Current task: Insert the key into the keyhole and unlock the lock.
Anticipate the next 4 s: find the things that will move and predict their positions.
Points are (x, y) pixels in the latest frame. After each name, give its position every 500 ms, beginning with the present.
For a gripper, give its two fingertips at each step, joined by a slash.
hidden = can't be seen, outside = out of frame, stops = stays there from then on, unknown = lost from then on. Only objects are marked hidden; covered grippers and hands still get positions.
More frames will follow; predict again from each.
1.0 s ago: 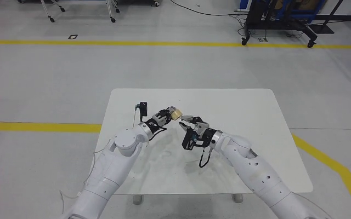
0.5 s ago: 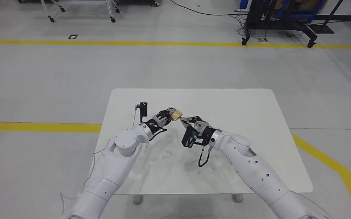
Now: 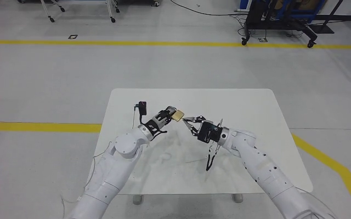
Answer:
brass padlock: (176, 114) (175, 114) (177, 117) (177, 119) (177, 118) (178, 119) (181, 126) (185, 132) (188, 137)
small silver key: (183, 119) (183, 119) (182, 123) (182, 126) (181, 124) (182, 125) (186, 131) (190, 137) (193, 142)
robot's left gripper: (176, 107)/(176, 107) (176, 107)/(176, 107) (177, 109)/(177, 109) (178, 111)/(178, 111) (178, 112)/(178, 112) (179, 112)/(179, 112) (181, 112)/(181, 112) (189, 130)/(189, 130) (180, 135)/(197, 125)
robot's right gripper: (182, 120)/(182, 120) (183, 120)/(184, 118) (178, 135)/(188, 109) (178, 126)/(182, 113) (179, 122)/(180, 119) (182, 121)/(183, 118) (186, 135)/(197, 109) (206, 135)/(225, 106) (206, 135)/(225, 106)

